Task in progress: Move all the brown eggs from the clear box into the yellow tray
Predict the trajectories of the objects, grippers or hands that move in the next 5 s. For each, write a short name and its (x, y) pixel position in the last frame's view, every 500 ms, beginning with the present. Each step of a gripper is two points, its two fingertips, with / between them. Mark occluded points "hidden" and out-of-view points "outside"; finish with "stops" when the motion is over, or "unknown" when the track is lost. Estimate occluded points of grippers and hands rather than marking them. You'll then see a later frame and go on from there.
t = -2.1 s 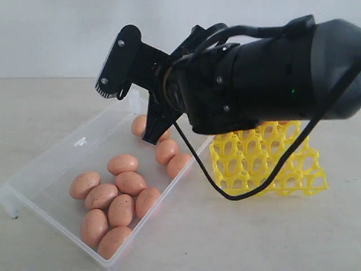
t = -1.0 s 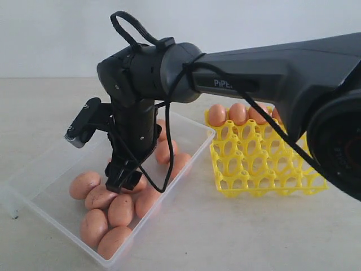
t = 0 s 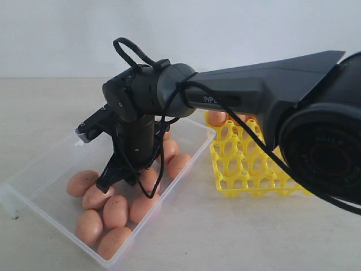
brown egg: hidden (113, 168) (113, 165) (112, 166) (113, 169) (119, 173) (127, 178) (136, 181) (132, 185) (136, 184) hidden
brown egg: (148, 181) (149, 181) (155, 182) (156, 183) (159, 180) (160, 180) (161, 180) (161, 180) (162, 180) (166, 181) (165, 179)
robot's right gripper: (129, 185)/(145, 168) (130, 160)/(130, 159) (139, 168)/(148, 145) (146, 161)/(152, 137) (110, 146)/(116, 121) (107, 138)/(131, 124) (152, 160)/(161, 138) (106, 160)/(135, 154) (118, 188)/(145, 180) (118, 185)/(141, 176) outside

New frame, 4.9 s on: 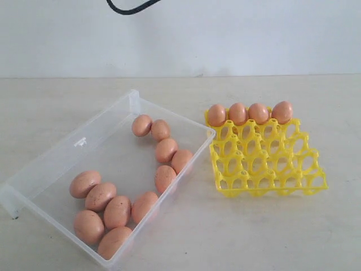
brown egg: hidden hidden hidden hidden (325, 72) (255, 94) (234, 95) (221, 97) (218, 110) (218, 121) (219, 128)
robot's right gripper: outside (205, 72)/(228, 57) (351, 26)/outside outside (320, 55)/(337, 68) (236, 88)/(248, 84) (215, 109)/(233, 100) (205, 100)/(222, 96) (203, 114)/(220, 108) (207, 120)/(224, 115) (205, 121)/(228, 114)

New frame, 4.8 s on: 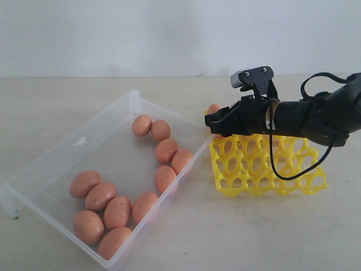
brown egg: (101, 196) (101, 196) (101, 196) (101, 196) (101, 196) (101, 197) (101, 198) (104, 196) (107, 194) (110, 193) (107, 195)
robot's right gripper: (207, 120)/(227, 114) (205, 109)/(229, 102) (165, 52)/(165, 52) (179, 122)/(179, 122) (118, 124)/(125, 120) (111, 176)/(134, 169) (95, 204)/(133, 196) (92, 195)/(131, 187) (97, 202)/(120, 175) (95, 203)/(121, 178) (100, 199)/(111, 167)

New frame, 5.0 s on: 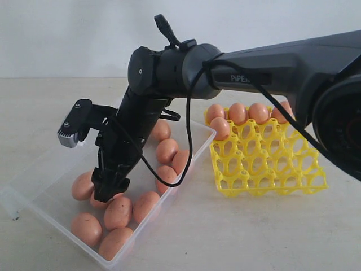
brown egg: (107, 195) (110, 192) (113, 189) (118, 184) (120, 183) (124, 186) (129, 187) (126, 153) (82, 89) hidden hidden
brown egg: (85, 186) (84, 187) (82, 188) (85, 186) (87, 187) (90, 189) (96, 190) (101, 191) (109, 190) (120, 189) (122, 188)
robot's right gripper: (100, 199)/(111, 167) (95, 199)/(101, 165) (97, 198)/(105, 177) (98, 192)/(110, 172) (103, 192)/(115, 172) (105, 197)/(121, 171) (114, 198)/(128, 178) (118, 179)/(132, 159) (51, 70)/(83, 71) (90, 8)/(127, 17) (187, 20)/(202, 28)

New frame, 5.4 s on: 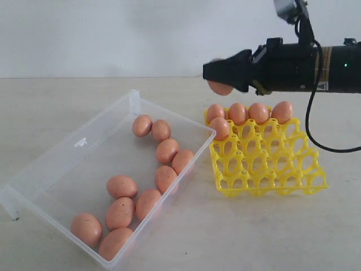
brown egg: (221, 81) (227, 121) (239, 115) (251, 110) (254, 115) (245, 119) (243, 126) stops
robot's right gripper: (204, 72)/(218, 70) (214, 122)/(228, 113) (228, 96)/(242, 92) (238, 102)/(250, 97) (244, 117)/(258, 110) (230, 119)/(244, 111) (230, 118)/(247, 109) (237, 63)/(237, 63) (158, 55)/(158, 55) (152, 135)/(153, 135) (109, 180)/(126, 161)

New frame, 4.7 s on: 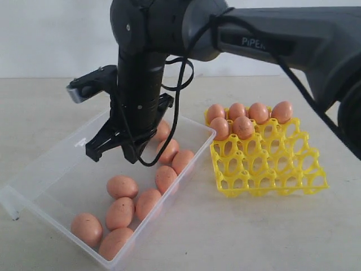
brown egg: (122, 187) (122, 187) (125, 190) (129, 190) (180, 142) (232, 93) (281, 50) (272, 89) (267, 109) (268, 109) (266, 115)
robot's right gripper: (131, 158)/(131, 158) (97, 183)/(120, 156) (114, 206)/(137, 181) (120, 209)/(138, 188) (47, 29)/(83, 19) outside (262, 61)/(289, 58) (256, 94)/(264, 94) (252, 117)/(261, 114) (258, 114)/(271, 107) (254, 123)/(268, 115)

